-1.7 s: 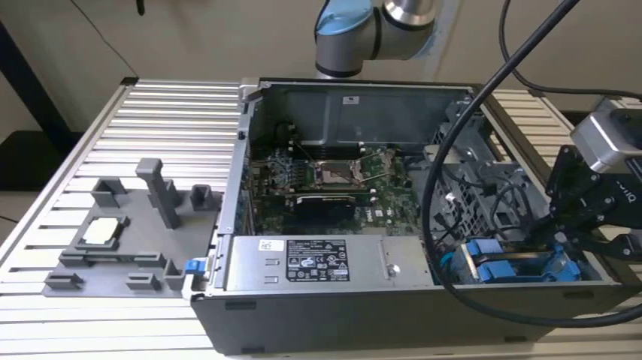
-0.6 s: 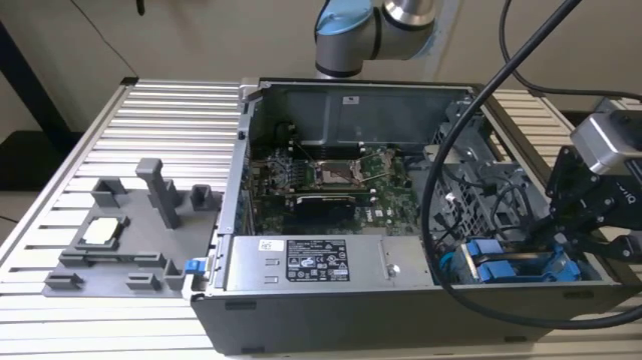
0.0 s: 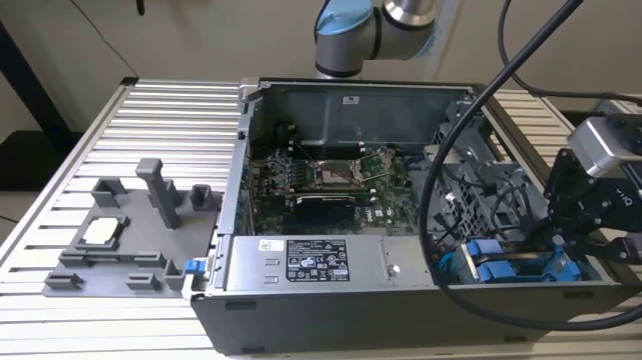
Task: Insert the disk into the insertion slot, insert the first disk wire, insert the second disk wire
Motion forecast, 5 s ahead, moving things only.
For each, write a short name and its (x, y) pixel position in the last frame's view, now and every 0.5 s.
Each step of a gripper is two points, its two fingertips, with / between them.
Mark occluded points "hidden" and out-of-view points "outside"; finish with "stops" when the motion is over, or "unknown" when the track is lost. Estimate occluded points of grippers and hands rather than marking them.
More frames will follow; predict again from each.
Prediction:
gripper: (536, 232)/(540, 239) (535, 233)/(538, 241) (534, 233)/(538, 241) (537, 226)/(544, 239) (548, 215)/(555, 228) (558, 204)/(565, 218) (559, 203)/(567, 216) (559, 203)/(567, 216) (563, 198)/(571, 212) (559, 190)/(566, 203) (557, 186)/(564, 199)

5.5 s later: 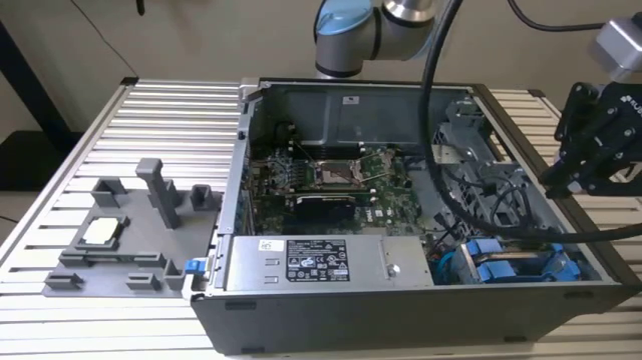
gripper: (546, 181)/(552, 193) (532, 178)/(539, 191) (519, 175)/(526, 188) (510, 175)/(516, 187) (505, 177)/(511, 189) (494, 174)/(500, 186) (485, 174)/(491, 186) (480, 176)/(485, 188) (476, 178)/(482, 189) stops

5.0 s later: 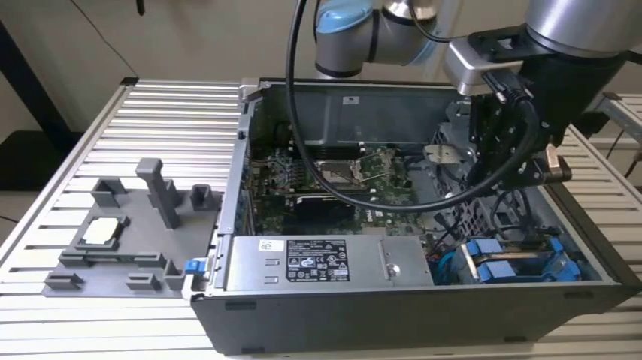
gripper: (477, 181)/(483, 192) (480, 182)/(487, 193) (483, 185)/(486, 191) (482, 186)/(486, 191) (483, 188)/(487, 194) (488, 198)/(492, 204) (500, 209)/(504, 215) (505, 212)/(509, 218) (506, 213)/(509, 217) (509, 215)/(512, 219) (517, 222)/(520, 227)

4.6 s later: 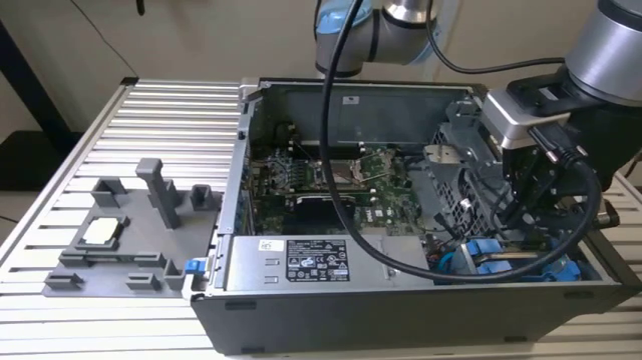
gripper: (511, 217)/(514, 221) (517, 224)/(520, 228) (516, 228)/(519, 233) stops

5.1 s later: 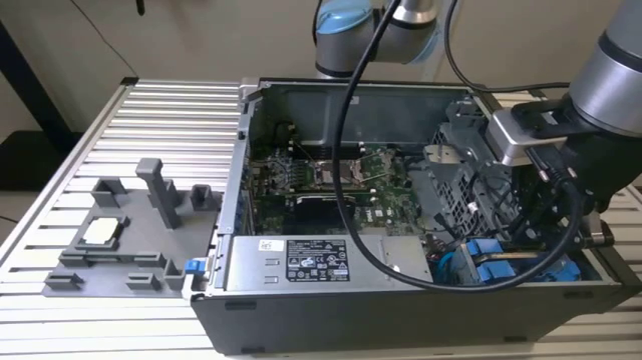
gripper: (518, 232)/(520, 236) (519, 234)/(522, 238) (520, 236)/(522, 240) (518, 236)/(521, 240) (518, 236)/(520, 240) (518, 236)/(520, 240) (516, 232)/(522, 242) (511, 223)/(516, 233) (507, 214)/(512, 224) (506, 207)/(508, 211) (511, 200)/(513, 203)

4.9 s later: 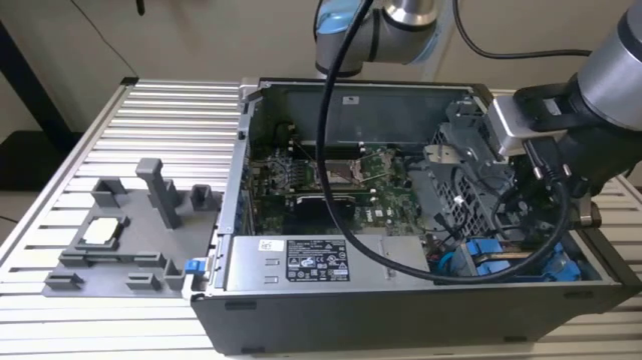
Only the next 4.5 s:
gripper: (510, 201)/(511, 205) (512, 200)/(514, 204) (513, 207)/(515, 210) (511, 213)/(513, 217) (512, 217)/(514, 221) (510, 216)/(516, 226) (506, 218)/(513, 228) (509, 225)/(511, 229) (513, 231)/(513, 231) (517, 220)/(517, 220)

